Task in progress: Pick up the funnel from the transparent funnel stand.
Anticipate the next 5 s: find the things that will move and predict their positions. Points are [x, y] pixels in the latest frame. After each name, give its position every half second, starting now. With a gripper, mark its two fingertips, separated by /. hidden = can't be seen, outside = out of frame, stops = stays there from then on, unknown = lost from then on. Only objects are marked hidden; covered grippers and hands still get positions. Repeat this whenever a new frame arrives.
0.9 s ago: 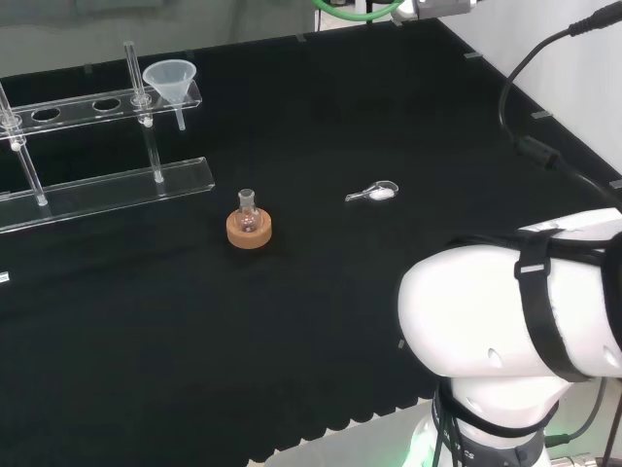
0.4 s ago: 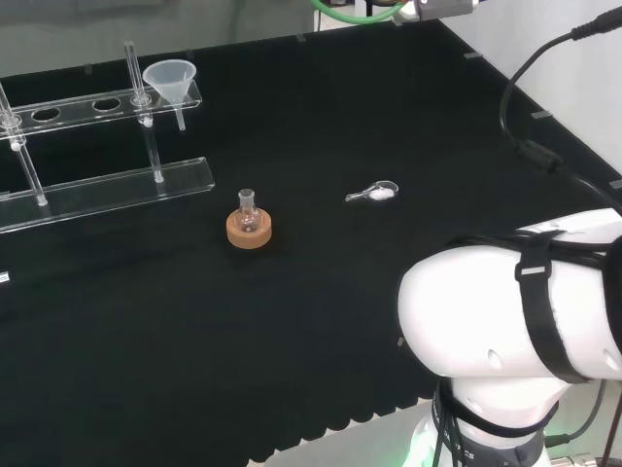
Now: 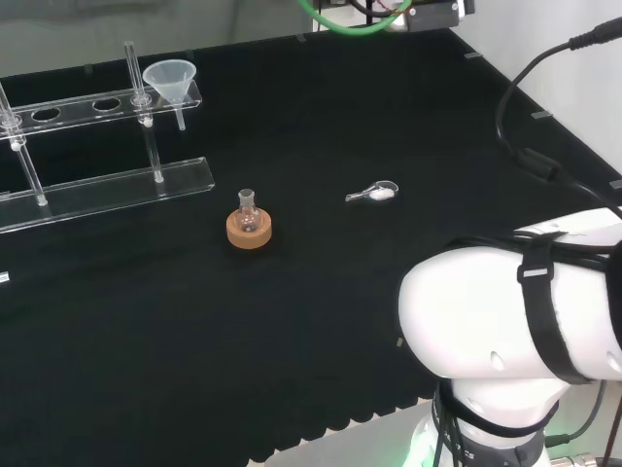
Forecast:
translucent plastic funnel: [172, 85] [172, 85] [172, 85] [172, 85] [172, 85] [172, 85] [172, 85] [172, 88] [172, 86] [175, 71] [186, 32]
robot gripper: [391, 23]/[445, 21] [356, 50]/[409, 50] [327, 64]/[377, 65] [278, 61]/[325, 62] [216, 47]/[262, 48] [179, 62]/[221, 62] [168, 76]/[207, 76] [167, 84]/[201, 84] [165, 81]/[190, 81] [163, 71]/[189, 68] [169, 42]/[195, 38]

